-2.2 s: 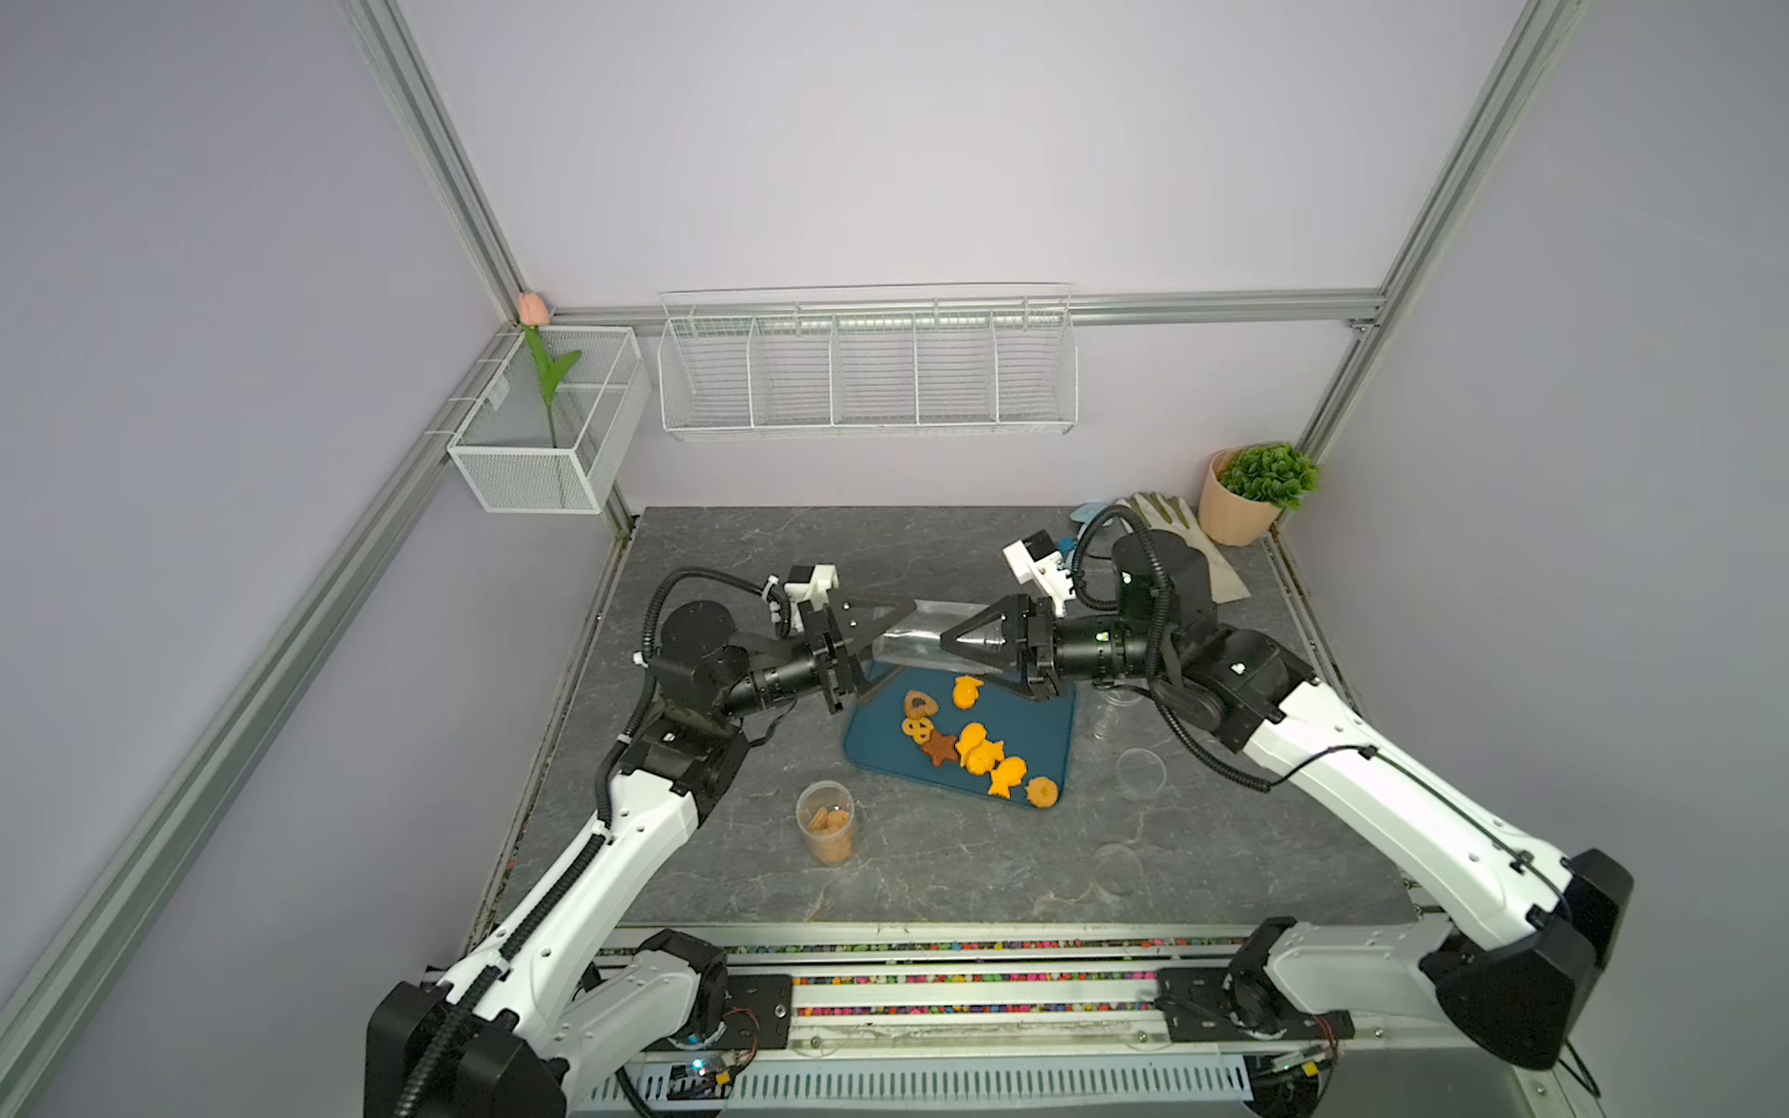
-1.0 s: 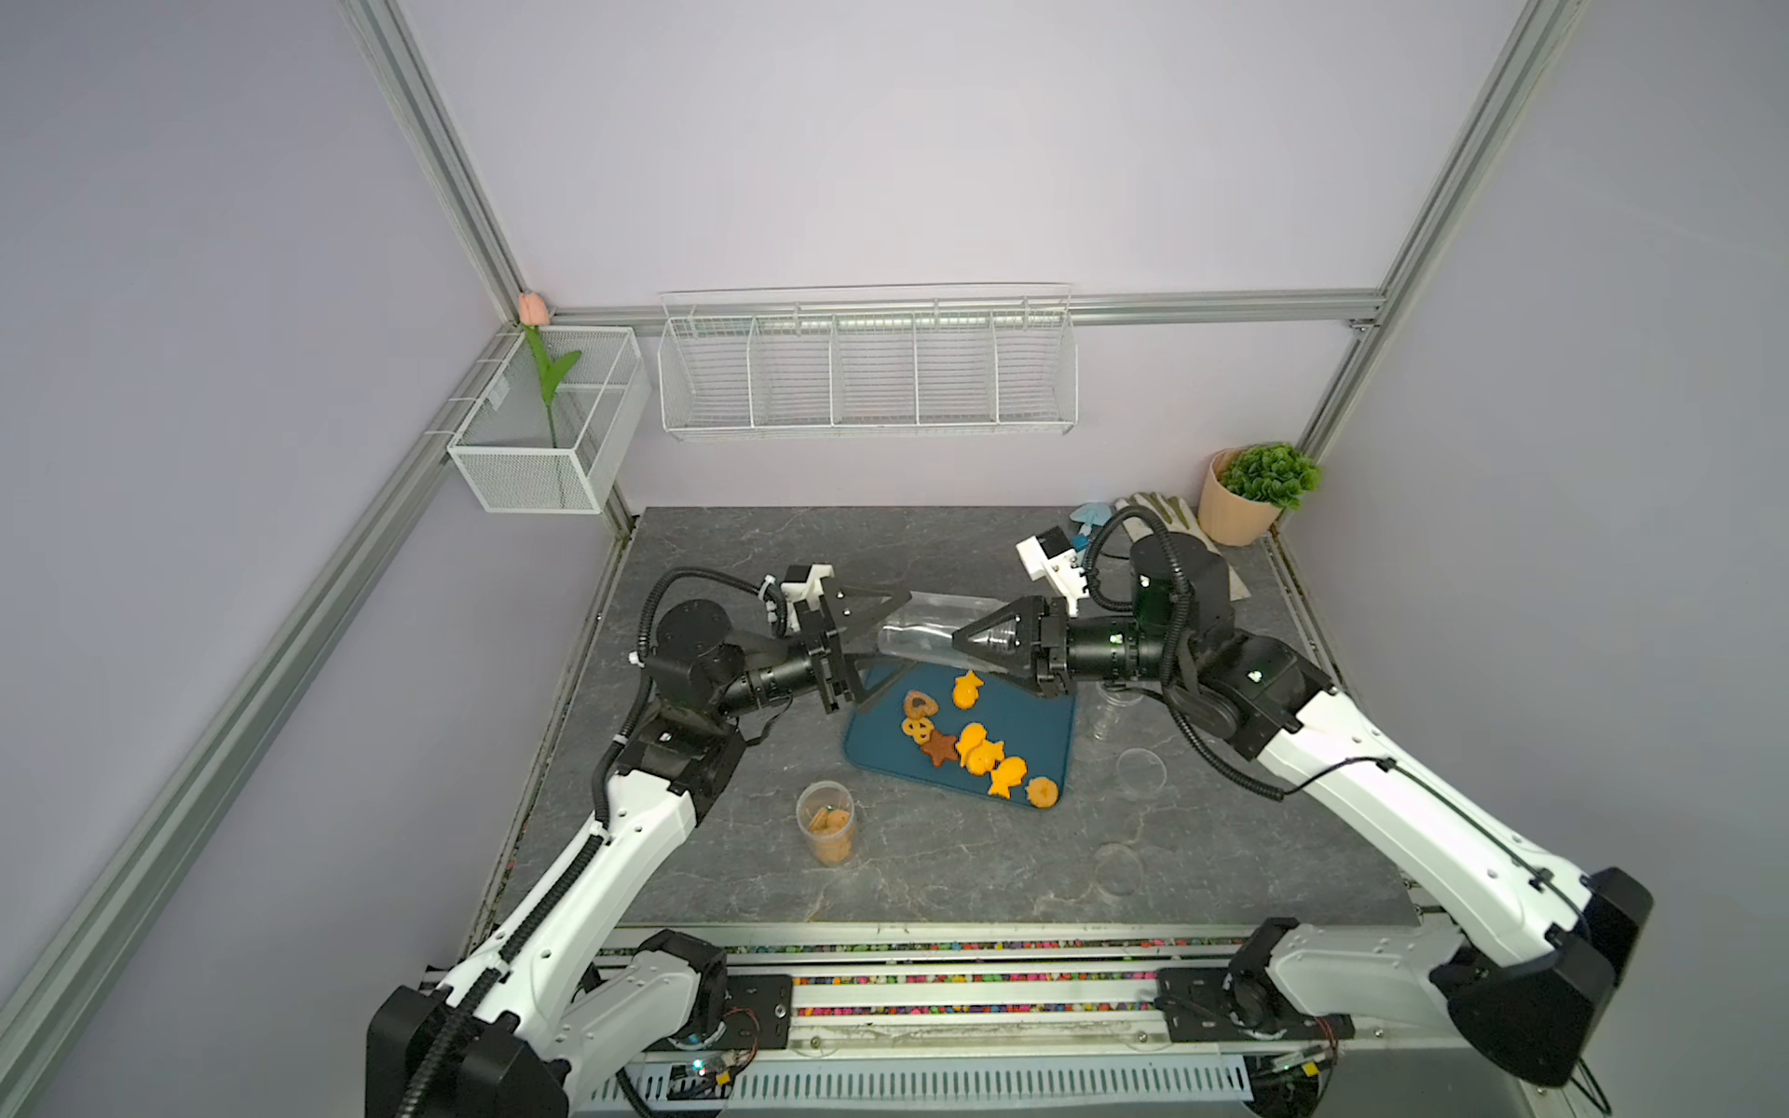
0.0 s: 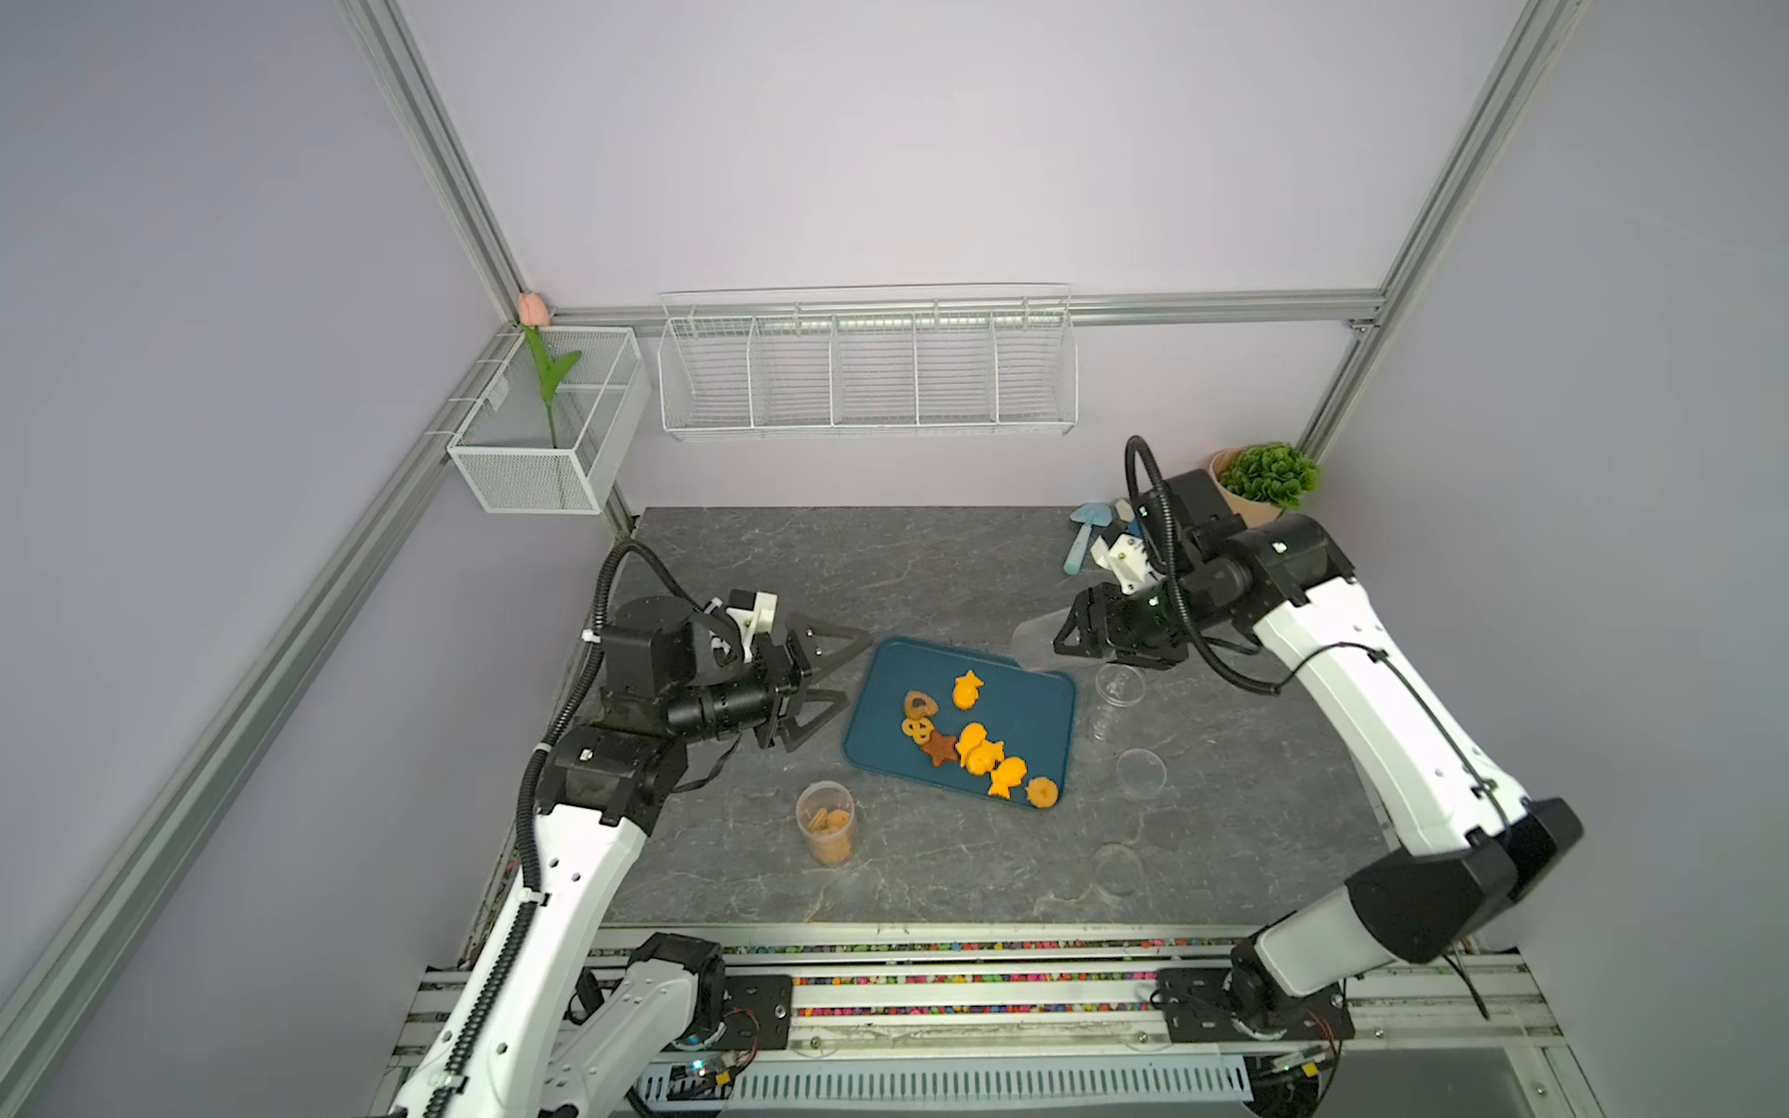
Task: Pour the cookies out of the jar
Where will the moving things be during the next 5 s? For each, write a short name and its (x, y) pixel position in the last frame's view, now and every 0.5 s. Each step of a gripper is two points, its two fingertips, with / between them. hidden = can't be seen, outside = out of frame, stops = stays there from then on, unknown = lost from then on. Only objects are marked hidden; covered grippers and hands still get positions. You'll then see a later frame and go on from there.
robot's left gripper: (846, 696)/(867, 639) (835, 715)/(861, 660) (835, 721)/(863, 666) (837, 726)/(865, 670) (837, 726)/(865, 669) (825, 720)/(859, 664) (753, 744)/(791, 687) (718, 782)/(758, 718) (684, 809)/(727, 741) stops
robot's right gripper: (1059, 647)/(1103, 655) (1059, 620)/(1103, 615) (1077, 638)/(1120, 629) (1068, 649)/(1115, 638) (1060, 648)/(1117, 636) (1102, 556)/(1171, 551) (979, 732)/(1022, 699) (892, 834)/(915, 765) (841, 876)/(862, 802) (824, 862)/(850, 793) (813, 855)/(845, 784)

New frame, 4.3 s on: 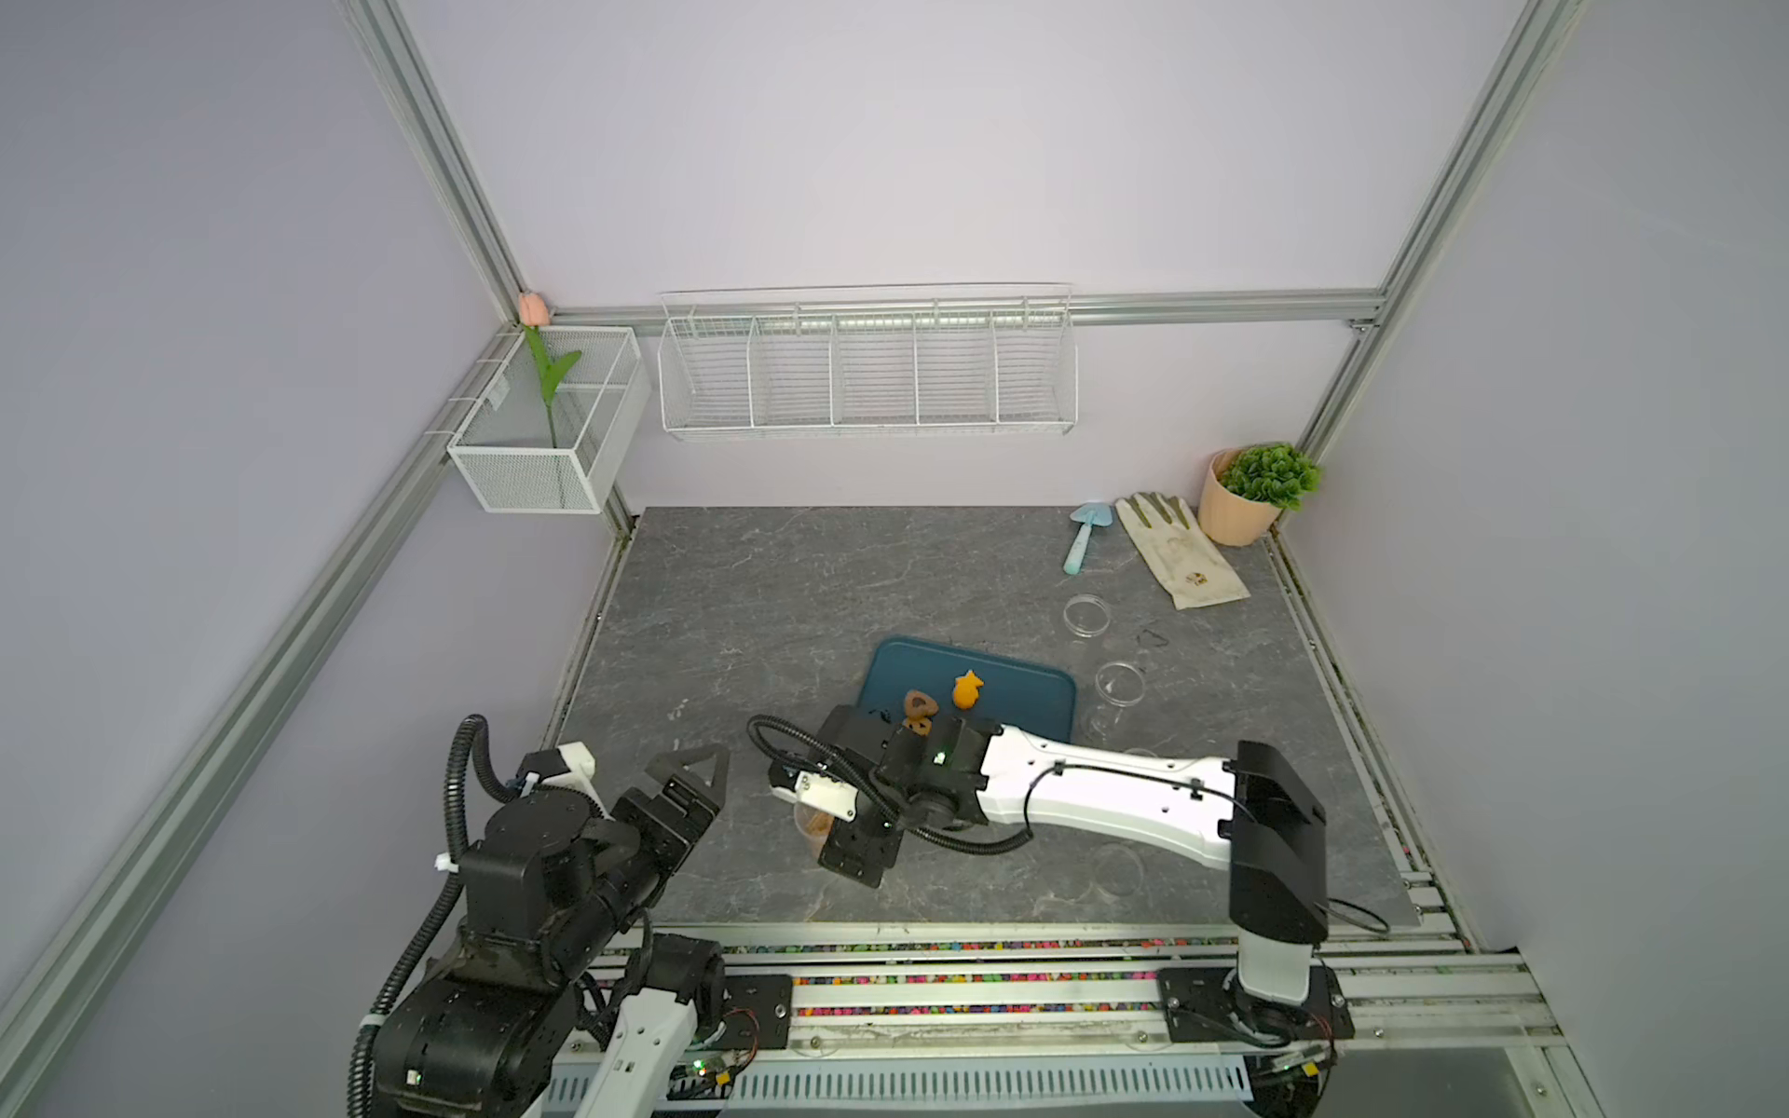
clear plastic cookie jar: (827, 822) hidden hidden (830, 822) (841, 813) (889, 758) (955, 672) (973, 634) (987, 607) (978, 607) (970, 607)
clear round jar lid: (825, 808) hidden hidden hidden hidden hidden (984, 648) (1018, 617) (1043, 595) (1037, 598) (1029, 601)
orange flower-shaped cookie: (830, 825) hidden hidden hidden hidden (885, 774) (946, 683) (957, 644) (964, 615) stops
orange square cookie: (830, 836) hidden hidden (830, 841) (839, 835) (883, 780) (940, 689) (947, 649) (953, 620) (945, 623) (936, 623)
orange round cookie: (830, 841) hidden hidden (830, 847) (837, 840) (880, 783) (937, 688) (946, 639) (953, 604) (948, 609) (936, 609)
robot's left gripper: (679, 817)/(723, 749) (676, 818)/(721, 750) (676, 816)/(724, 750) (677, 815)/(724, 749) (679, 809)/(726, 743) (704, 787)/(750, 726) (821, 742)/(855, 687) (890, 680)/(899, 623) (944, 658)/(946, 597) (973, 636)/(967, 576) (968, 634)/(959, 574)
robot's right gripper: (830, 867)/(854, 796) (819, 860)/(848, 790) (804, 845)/(840, 777) (820, 839)/(850, 787) (833, 816)/(863, 774) (865, 758)/(900, 728) (984, 670)/(1023, 670) (1015, 618)/(1043, 638) (1009, 592)/(1026, 619) (1001, 597)/(1014, 624) (997, 599)/(1007, 625)

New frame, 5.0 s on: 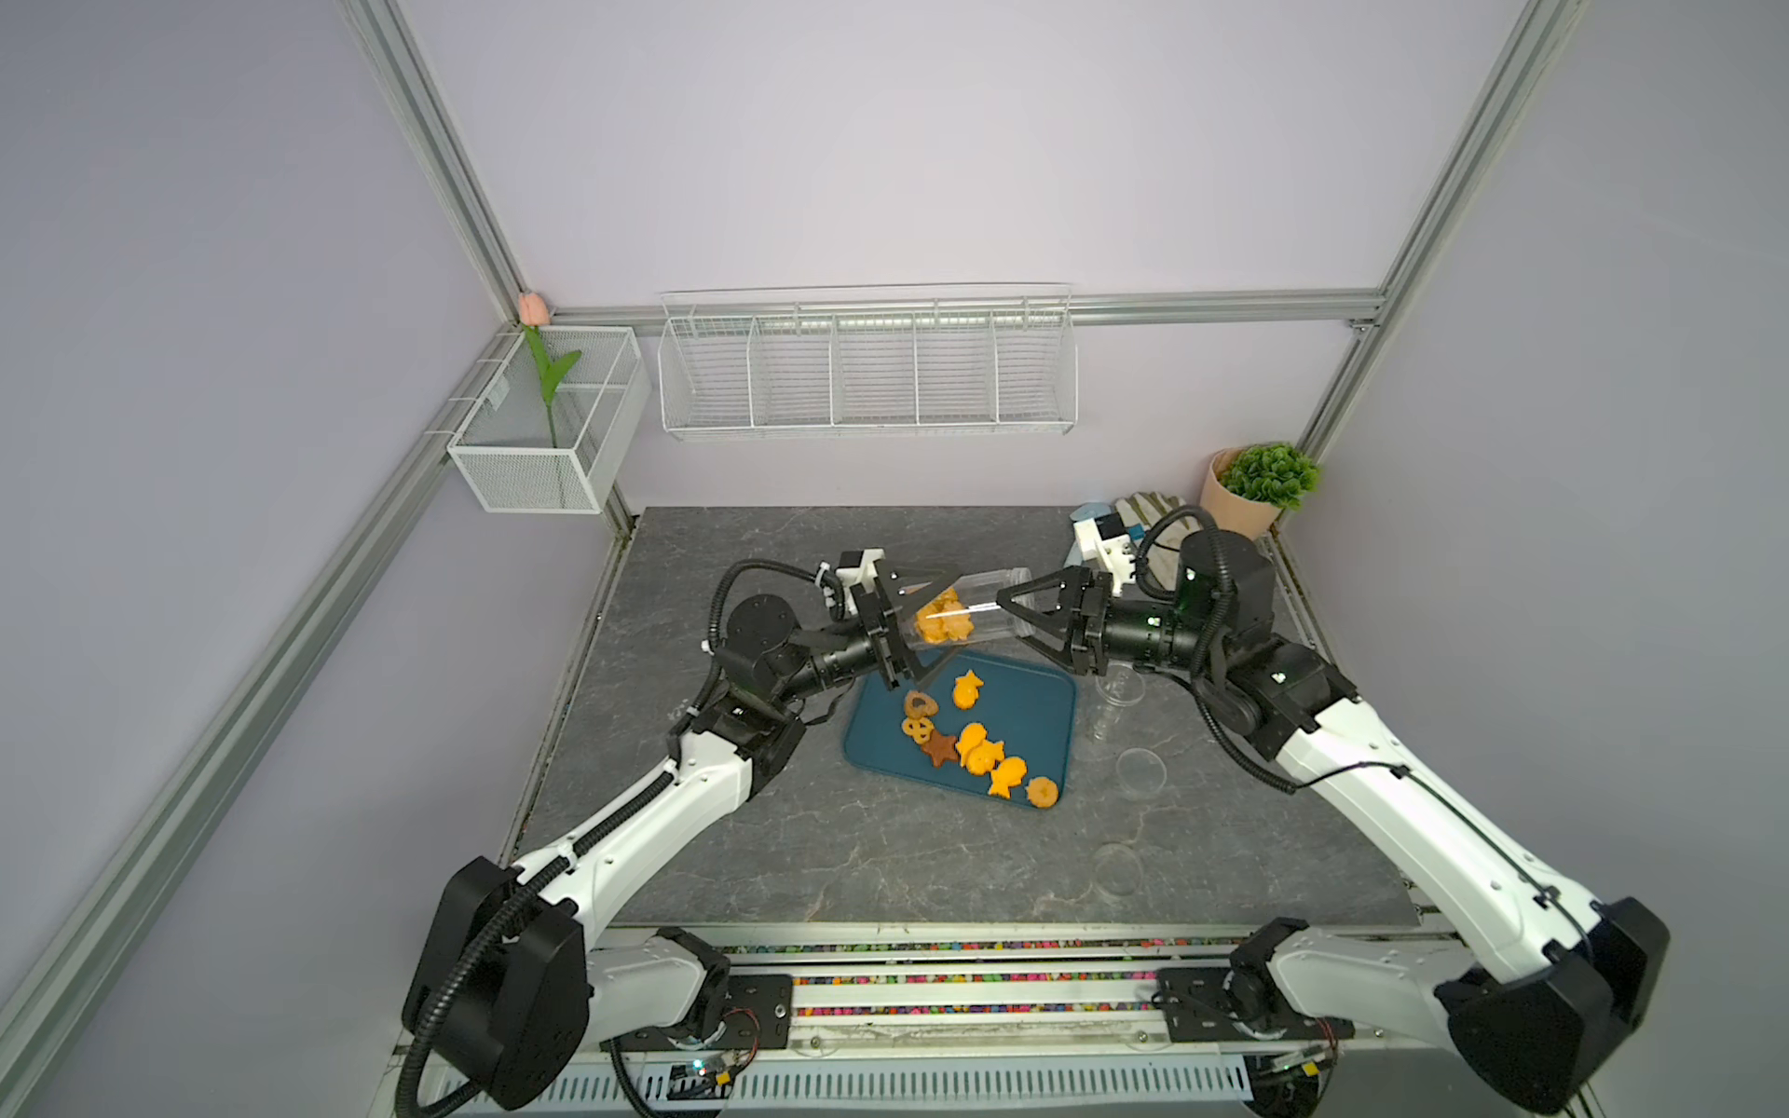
robot's left gripper: (968, 634)/(959, 574) (960, 648)/(953, 587) (952, 641)/(945, 589) (953, 640)/(947, 595) (953, 642)/(947, 597) (954, 642)/(948, 597) (955, 653)/(953, 611) stops
robot's right gripper: (997, 599)/(1007, 625) (994, 609)/(1002, 635) (990, 605)/(996, 631) (990, 603)/(995, 630) (984, 607)/(994, 643) (982, 608)/(993, 644) (1034, 618)/(1043, 651) (1069, 613)/(1070, 647) (1027, 628)/(1030, 660) (1018, 625)/(1022, 660) (1020, 619)/(1022, 646)

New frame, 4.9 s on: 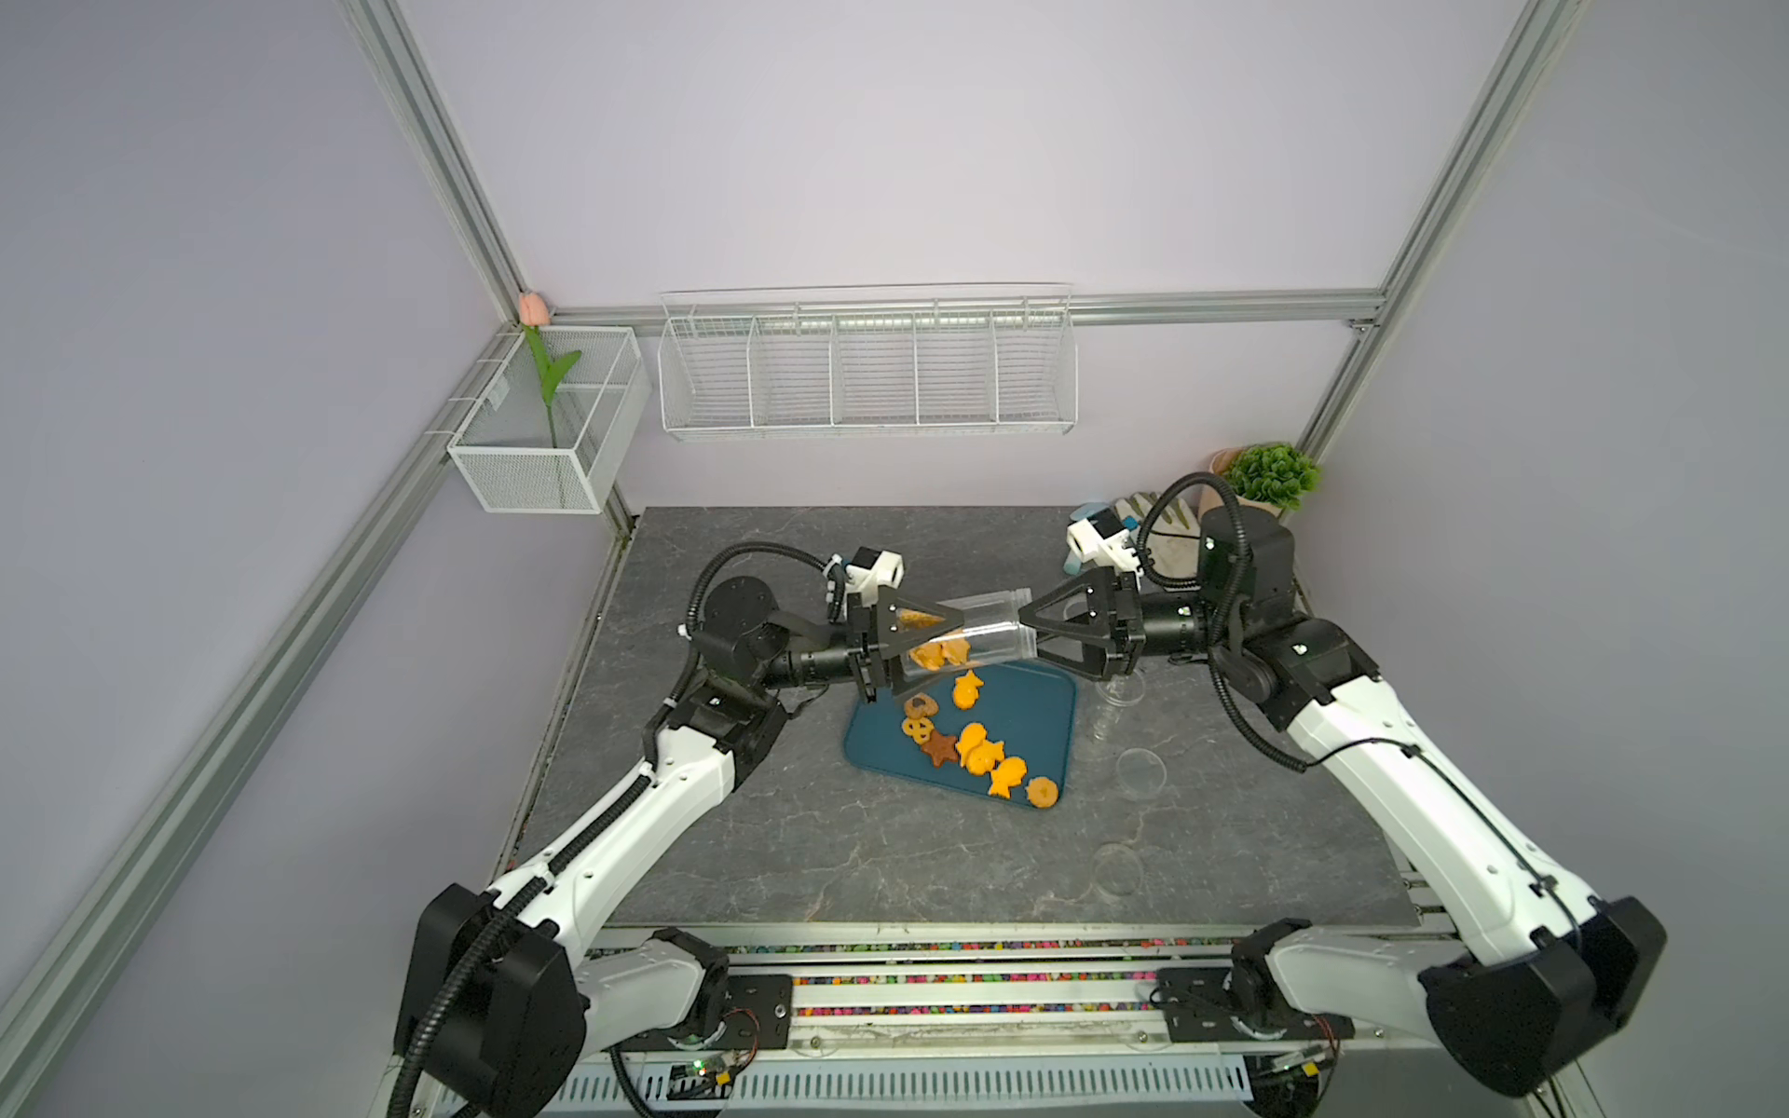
clear round jar lid: (1029, 623) (1030, 627) (1031, 631) (1032, 634) (1034, 631) (1034, 629) (1048, 633) (1074, 667) (1095, 785) (1101, 858) (1075, 877)
robot's right gripper: (1019, 617)/(1021, 647) (1020, 617)/(1021, 647) (1019, 625)/(1021, 650) (1021, 640)/(1023, 655) (1021, 638)/(1024, 645) (1025, 641)/(1028, 641) (1040, 644)/(1045, 641) (1063, 665)/(1069, 661) (1087, 799)/(1110, 799) (1094, 873)/(1132, 882) (1063, 884)/(1110, 886)

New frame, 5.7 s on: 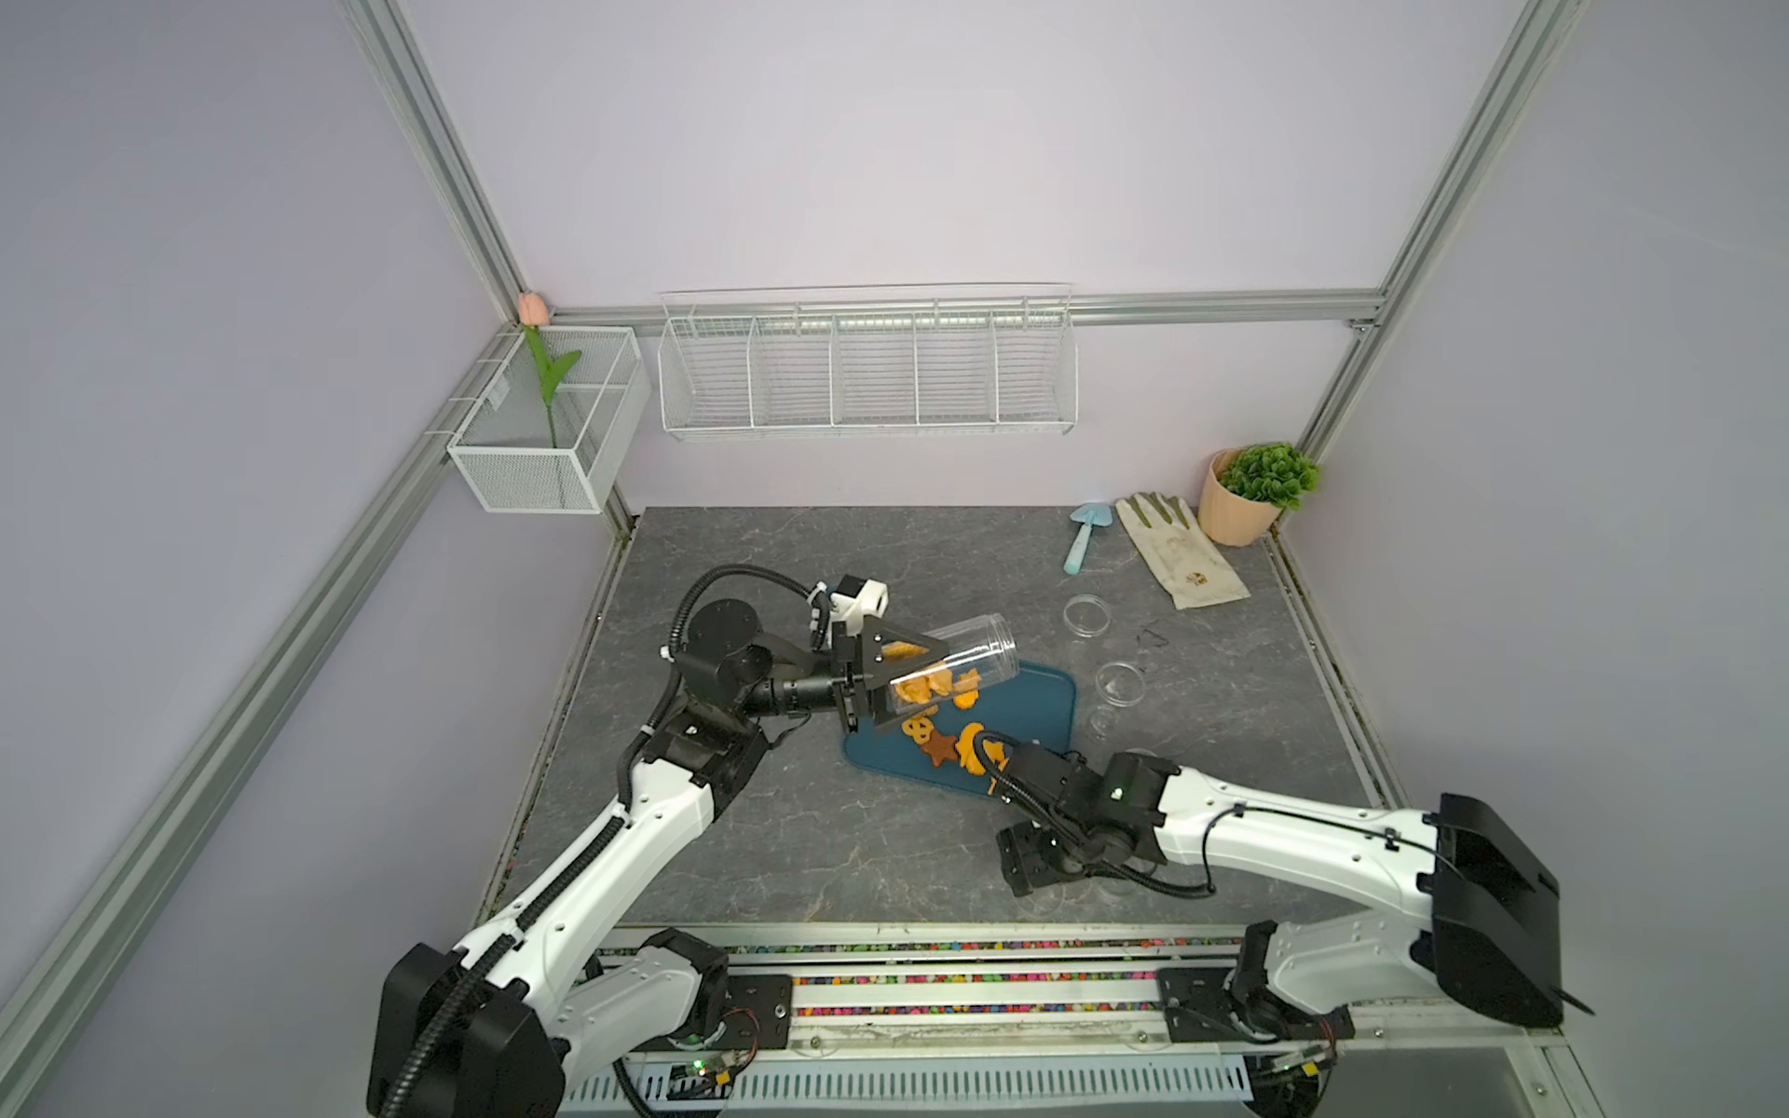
clear plastic cookie jar: (950, 662) (948, 670) (948, 697) (956, 720) (954, 737) (954, 742) (956, 743) (959, 728) stops
orange flower-shaped cookie: (964, 682) (965, 685) (968, 691) (974, 733) (987, 746) (989, 750) (989, 752) (994, 738) (1010, 745) (1035, 755) (1040, 755)
orange square cookie: (920, 688) (920, 695) (921, 719) (940, 736) (958, 749) (962, 753) (962, 755) (967, 738) (974, 738) (986, 736) (989, 731)
orange round cookie: (903, 660) (903, 667) (909, 693) (923, 728) (929, 748) (933, 751) (936, 749) (942, 734) (951, 732) (966, 730) (967, 727)
robot's left gripper: (944, 690)/(945, 652) (943, 696)/(945, 660) (941, 723)/(947, 689) (947, 744)/(958, 711) (944, 766)/(961, 735) (948, 762)/(968, 733) (945, 765)/(968, 737) (952, 742)/(974, 715) stops
robot's right gripper: (1005, 873)/(1060, 858) (1045, 808)/(1111, 799) (1091, 744)/(1141, 761) (1115, 694)/(1159, 714) (1127, 674)/(1168, 700) (1122, 682)/(1162, 707) (1117, 690)/(1155, 715) (1119, 700)/(1157, 725) (1117, 703)/(1154, 730) (1108, 711)/(1147, 743) (1089, 683)/(1129, 712)

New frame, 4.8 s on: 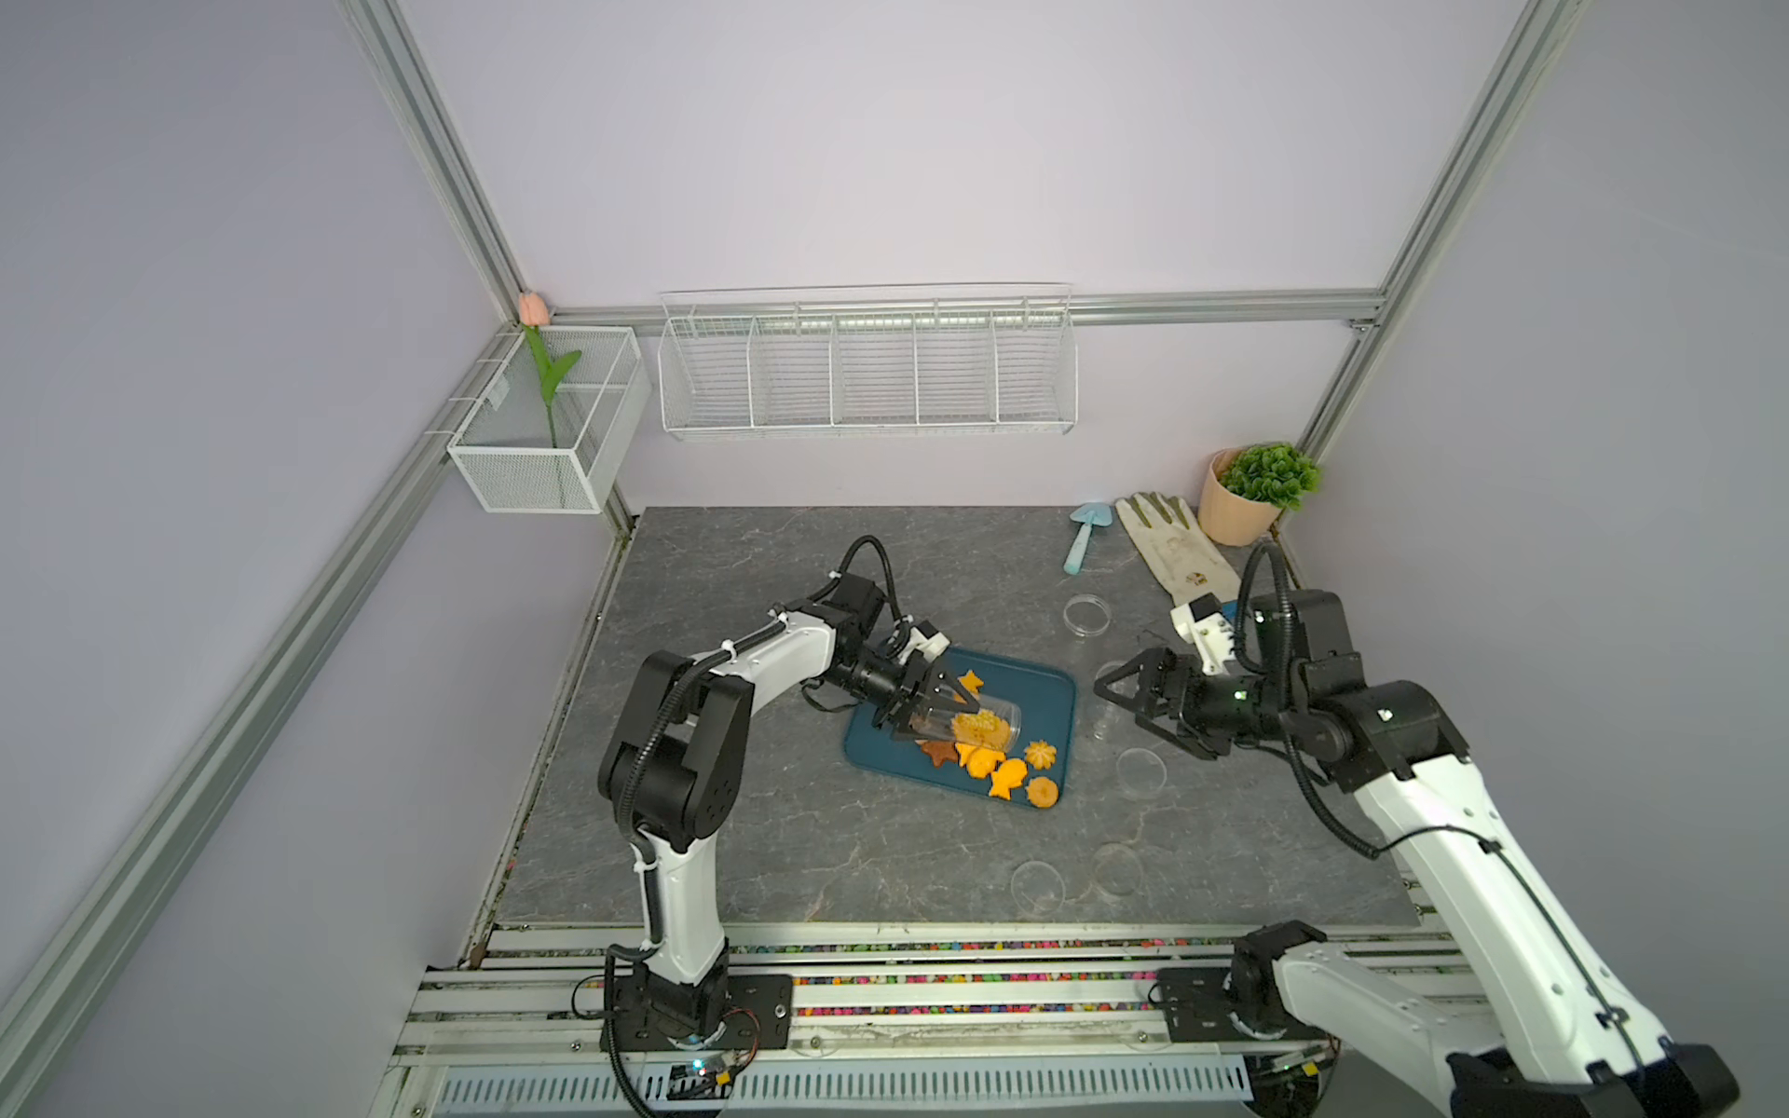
orange square cookie: (989, 732) (989, 729) (982, 722) (981, 715) (978, 707) (973, 699) (984, 702) (984, 707) (1022, 711) (1037, 713) (1037, 713)
robot's left gripper: (954, 735)/(978, 710) (953, 734)/(977, 709) (948, 724)/(973, 702) (943, 721)/(969, 699) (941, 709)/(970, 689) stops
robot's right gripper: (1095, 688)/(1136, 718) (1085, 686)/(1124, 714) (1074, 698)/(1115, 727) (1052, 680)/(1095, 706) (1034, 662)/(1077, 686) (1039, 677)/(1083, 699) (1050, 696)/(1094, 717) stops

